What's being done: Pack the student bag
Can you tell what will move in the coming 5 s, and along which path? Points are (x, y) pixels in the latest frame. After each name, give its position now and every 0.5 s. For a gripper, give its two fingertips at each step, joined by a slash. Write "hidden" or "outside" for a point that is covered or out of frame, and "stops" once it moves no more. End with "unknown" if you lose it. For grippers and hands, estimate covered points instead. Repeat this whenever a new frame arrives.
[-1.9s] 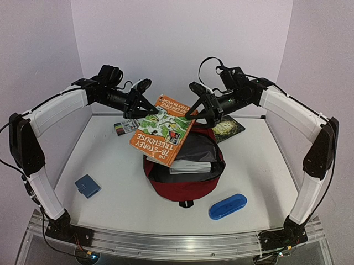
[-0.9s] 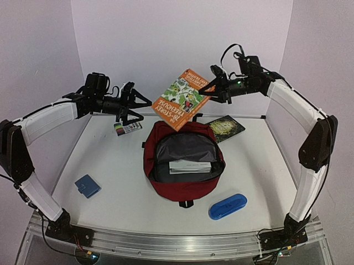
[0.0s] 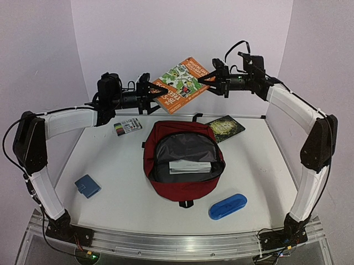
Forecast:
orange Treehouse book: (181, 86) (177, 103) (163, 126) (154, 124) (138, 119) (127, 146) (125, 159) (135, 158) (148, 154) (154, 153) (154, 159)
red backpack: (184, 161) (184, 161) (184, 161) (170, 162) (163, 158) (165, 157) (165, 157) (162, 157) (159, 158) stops
white paper booklet: (190, 164) (190, 164) (190, 164) (175, 165) (165, 162) stops
robot's left gripper: (166, 101)/(167, 91) (160, 111)/(160, 108) (150, 131)/(151, 127) (143, 129)/(144, 124) (126, 126)/(127, 121) (112, 152)/(114, 147) (109, 164)/(111, 159) (118, 172)/(119, 167) (129, 164)/(131, 160) (141, 157)/(149, 147) (129, 171)/(141, 160)
robot's right gripper: (199, 82)/(199, 85) (207, 89)/(212, 100) (221, 157)/(231, 155) (195, 177)/(203, 173) (192, 161)/(201, 155) (166, 145)/(173, 138) (164, 154)/(167, 151) (164, 141)/(164, 141) (163, 133)/(163, 133) (165, 132)/(165, 132) (167, 131)/(167, 131)

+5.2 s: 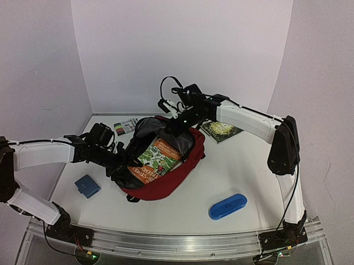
orange Treehouse book: (154, 161) (157, 161) (159, 161) (162, 161) (165, 162) (167, 160) (168, 158) (170, 156) (172, 157) stops
robot's left gripper: (129, 176)/(142, 166) (142, 187)/(153, 182) (166, 161)/(176, 157) (141, 174)/(153, 171) (143, 188)/(158, 186) (160, 170)/(173, 169) (169, 163)/(181, 164) (156, 156)/(162, 158) (161, 177)/(164, 178) (168, 169)/(177, 173) (146, 160)/(163, 164)
robot's right gripper: (167, 131)/(167, 131) (166, 131)/(166, 131) (168, 130)/(168, 130) (169, 132)/(169, 132) (169, 134)/(169, 134) (167, 135)/(167, 135) (171, 132)/(171, 132) (166, 133)/(166, 133) (167, 134)/(167, 134) (169, 136)/(170, 135) (195, 117)/(205, 114)

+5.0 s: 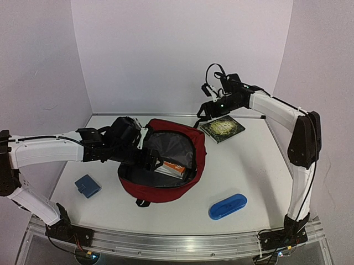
dark green Alice book: (223, 129) (223, 129) (223, 129) (223, 129) (223, 130) (224, 135) (226, 140) (227, 145) (230, 149) (233, 158) (238, 172)
robot's left gripper: (146, 160)/(162, 164) (143, 158)/(162, 159) (142, 156)/(161, 157) (142, 156)/(161, 157) (141, 155)/(161, 157) (143, 150)/(163, 152) (145, 145)/(165, 147) (141, 140)/(161, 140) (138, 142)/(159, 142) (168, 137)/(187, 140) (204, 149)/(219, 150)
robot's right gripper: (197, 116)/(208, 113) (197, 131)/(207, 124) (203, 129)/(212, 124) (207, 131)/(217, 125) (212, 137)/(217, 134) (230, 162)/(233, 158) (221, 134)/(231, 129) (213, 126)/(227, 122) (212, 129)/(226, 127) (215, 142)/(224, 140) (228, 136)/(239, 136)

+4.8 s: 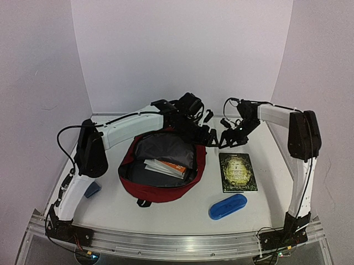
orange Treehouse book: (175, 157) (175, 157) (175, 157) (175, 157) (172, 156) (168, 155) (165, 155) stops
red backpack: (163, 161) (163, 161) (163, 161) (163, 161) (160, 161) (155, 160) stops
dark green Alice book: (238, 172) (238, 172) (238, 172) (231, 171) (222, 170) (212, 167) (207, 160) (213, 144) (219, 127) (219, 109) (218, 90)
white paper booklet: (166, 166) (166, 166) (166, 166) (166, 166) (163, 166) (158, 165) (155, 165) stops
robot's left gripper: (201, 143)/(217, 146) (210, 156)/(225, 154) (210, 171)/(224, 168) (212, 176)/(225, 172) (212, 171)/(220, 169) (210, 154)/(217, 153) (205, 160)/(205, 160) (210, 137)/(211, 136) (209, 116)/(210, 116) (205, 101)/(205, 101) (203, 84)/(203, 84)
robot's right gripper: (220, 147)/(231, 146) (250, 159)/(261, 160) (248, 173)/(258, 175) (237, 170)/(245, 176) (236, 168)/(243, 173) (220, 154)/(226, 158) (214, 144)/(220, 149) (243, 126)/(251, 133) (236, 124)/(242, 134) (228, 107)/(232, 114) (225, 77)/(225, 88)

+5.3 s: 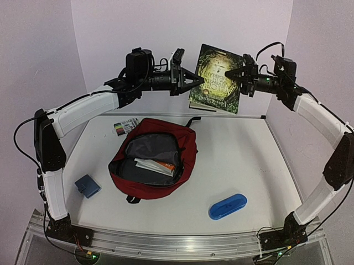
dark green Alice book: (217, 79) (211, 82) (192, 95) (166, 120) (139, 152) (135, 169) (139, 178) (145, 181) (144, 182) (145, 182) (150, 184)
robot's left gripper: (203, 82)/(204, 81) (184, 91)/(194, 80) (171, 119)/(179, 108) (152, 127)/(152, 125) (129, 164)/(130, 162) (124, 183)/(125, 181) (130, 188)/(131, 186) (137, 187)/(138, 185) (135, 192)/(136, 190) (135, 192)/(136, 190) (139, 194)/(140, 192)
robot's right gripper: (225, 75)/(225, 80) (218, 76)/(218, 78) (197, 87)/(197, 88) (173, 101)/(173, 108) (165, 121)/(176, 122) (161, 148)/(170, 143) (158, 139)/(169, 133) (163, 148)/(170, 144) (163, 139)/(169, 136) (169, 141)/(178, 140) (170, 139)/(170, 139)

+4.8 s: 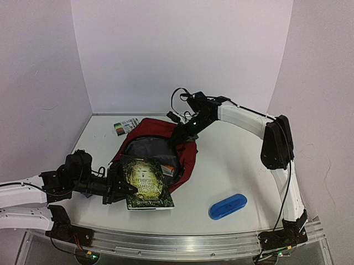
dark green Alice book: (145, 183) (155, 185) (158, 178) (161, 170) (162, 165) (154, 174) (150, 189) (150, 189) (151, 186) (153, 181) (153, 181)
white paper booklet: (155, 165) hidden hidden hidden hidden (159, 161) (159, 161) (159, 161) (159, 160) stops
robot's left gripper: (136, 192)/(137, 190) (145, 195)/(146, 193) (151, 185)/(152, 183) (157, 183)/(158, 181) (149, 166)/(151, 160) (123, 166)/(133, 154) (132, 200)/(143, 200) (140, 220)/(146, 222) (149, 219)/(154, 222) (149, 191)/(155, 194) (127, 191)/(145, 194)
robot's right gripper: (169, 144)/(173, 145) (169, 136)/(169, 136) (172, 122)/(172, 122) (175, 123)/(175, 123) (177, 124)/(177, 124) (180, 121)/(180, 121) (180, 122)/(180, 122) (180, 123)/(180, 123) (180, 125)/(180, 125) stops

